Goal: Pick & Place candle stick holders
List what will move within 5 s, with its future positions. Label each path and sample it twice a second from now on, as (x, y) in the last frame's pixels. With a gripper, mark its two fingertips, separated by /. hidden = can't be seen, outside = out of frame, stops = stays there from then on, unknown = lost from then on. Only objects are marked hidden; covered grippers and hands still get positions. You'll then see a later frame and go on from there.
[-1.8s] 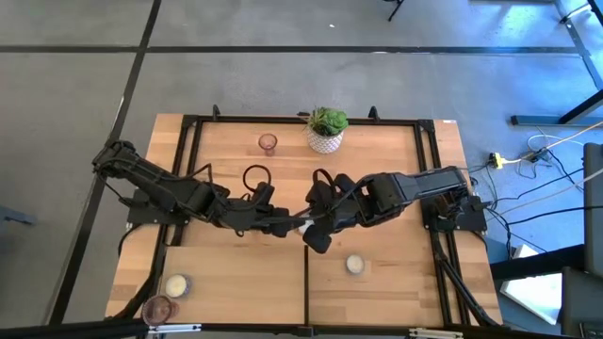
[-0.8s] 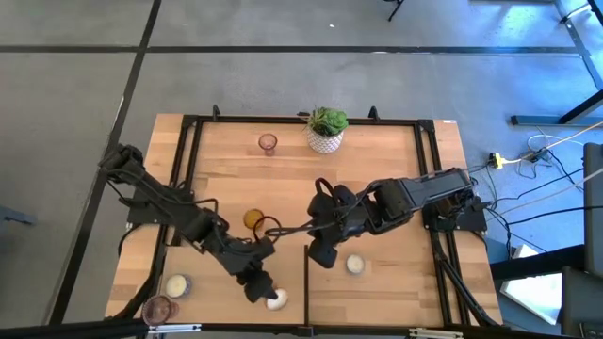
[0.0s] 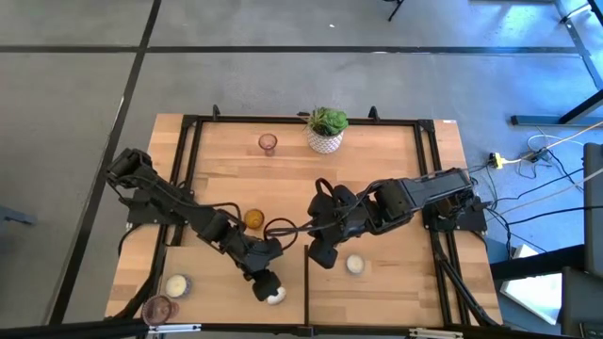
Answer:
white round candle: (275, 294) (273, 290) (273, 290) (273, 290) (274, 289) (275, 287) (278, 283) (285, 276) (289, 272) (292, 270) (293, 269)
robot's left gripper: (272, 286)/(276, 294) (269, 279)/(275, 290) (264, 271)/(270, 283) (263, 281)/(264, 296) (253, 302)/(253, 304) (262, 306)/(262, 306) (269, 297)/(269, 297) (275, 290)/(275, 290) (279, 283)/(279, 283) (281, 285)/(281, 285) (288, 292)/(288, 292)
robot's right gripper: (309, 234)/(313, 226) (308, 234)/(311, 226) (307, 234)/(311, 226) (308, 234)/(312, 226) (322, 231)/(327, 223) (325, 232)/(329, 225) (329, 236)/(334, 228) (330, 238)/(335, 230) (330, 238)/(335, 231) (331, 240)/(335, 232) (333, 243)/(337, 236)

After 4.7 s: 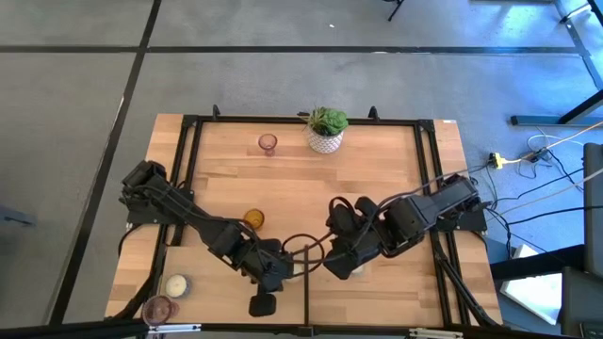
white round candle: (293, 268) (293, 269) (294, 269) (294, 270) (294, 277) (292, 299) (292, 305) stops
robot's left gripper: (282, 290)/(282, 290) (290, 288)/(290, 288) (289, 269)/(289, 269) (296, 251)/(296, 251) (293, 263)/(293, 263) (291, 285)/(291, 285) (289, 269)/(289, 269) (273, 206)/(273, 206) (267, 181)/(267, 181) (263, 151)/(263, 151) (257, 131)/(258, 131)
robot's right gripper: (332, 241)/(336, 233) (333, 245)/(337, 237) (333, 245)/(338, 237) (334, 247)/(338, 240) (334, 248)/(339, 240) (333, 247)/(338, 240) (333, 246)/(337, 239) (340, 257)/(341, 248) (342, 237)/(341, 228) (354, 214)/(353, 207) (360, 209)/(360, 202)

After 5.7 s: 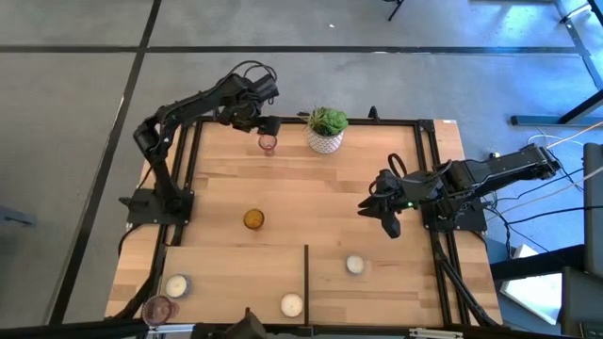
robot's left gripper: (250, 132)/(261, 135) (248, 145)/(259, 146) (259, 143)/(270, 142) (253, 150)/(264, 148) (254, 149)/(265, 147) (256, 138)/(266, 140) (264, 151)/(266, 161) (263, 150)/(266, 160) (265, 149)/(269, 159) (269, 146)/(272, 157) (273, 145)/(275, 155)

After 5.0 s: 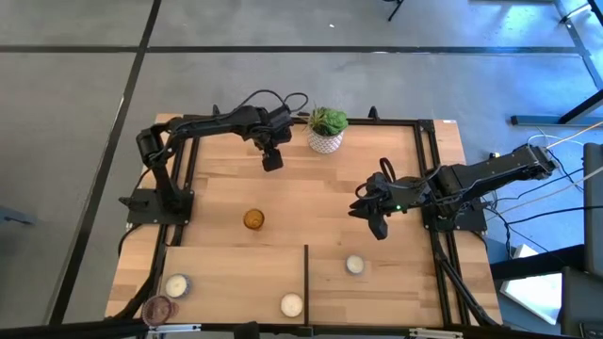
small pink glass candle holder: hidden hidden hidden hidden hidden hidden (222, 218) hidden hidden hidden (260, 182)
robot's left gripper: (273, 145)/(275, 155) (271, 149)/(274, 159) (272, 153)/(272, 154) (271, 148)/(271, 149) (267, 160)/(267, 161) (239, 211)/(239, 212) (219, 250)/(219, 251) (199, 268)/(200, 269) (217, 255)/(218, 256) (248, 207)/(249, 208) (256, 187)/(255, 188)
robot's right gripper: (349, 214)/(350, 208) (350, 216)/(351, 209) (351, 216)/(352, 210) (350, 217)/(351, 211) (352, 222)/(352, 216) (351, 227)/(351, 220) (348, 228)/(348, 222) (347, 232)/(347, 226) (341, 246)/(341, 240) (346, 240)/(345, 232) (341, 195)/(343, 189)

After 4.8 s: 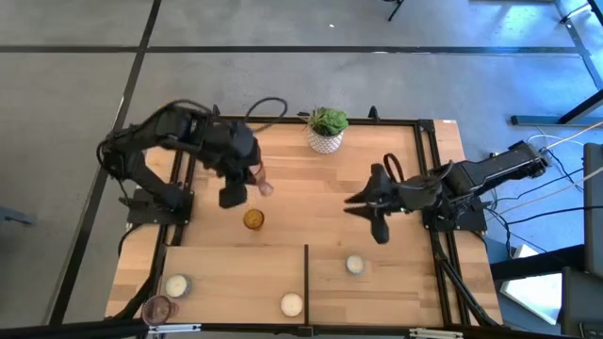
small pink glass candle holder: (259, 178) (262, 188) (247, 221) (224, 213) (199, 226) (193, 243) (193, 256) (191, 258) hidden hidden hidden
robot's left gripper: (255, 183)/(255, 184) (255, 195)/(254, 196) (240, 226)/(239, 228) (219, 221)/(218, 222) (190, 238)/(189, 239) (189, 251)/(189, 252) (189, 264)/(189, 265) (188, 264)/(188, 265) (186, 265)/(186, 266) stops
robot's right gripper: (345, 213)/(345, 205) (341, 175)/(345, 170) (319, 190)/(322, 184) (313, 183)/(316, 178) (312, 173)/(315, 168) (312, 177)/(315, 171) (312, 178)/(314, 172) (312, 174)/(315, 168) stops

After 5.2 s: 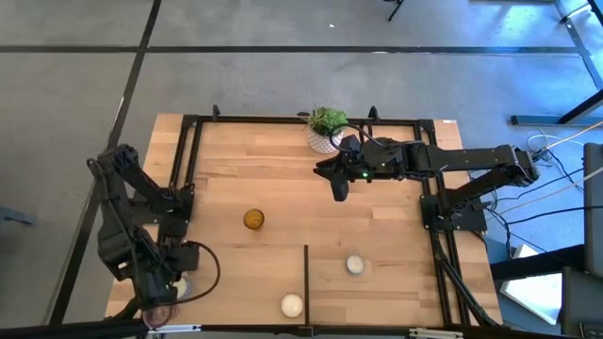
robot's left gripper: (186, 263)/(185, 270) (184, 271)/(183, 275) (187, 269)/(186, 274) (193, 267)/(192, 273) (193, 270)/(192, 278) (197, 275)/(197, 284) (195, 277)/(194, 285) (195, 274)/(195, 282) (191, 272)/(190, 280) (212, 261)/(211, 266) (225, 272)/(225, 273)
robot's right gripper: (313, 170)/(316, 165) (314, 171)/(316, 166) (314, 171)/(316, 166) (314, 172)/(317, 167) (316, 173)/(318, 168) (316, 173)/(319, 168) (316, 174)/(319, 168) (316, 174)/(319, 168) (317, 174)/(320, 169) (318, 174)/(321, 169) (324, 176)/(327, 171)

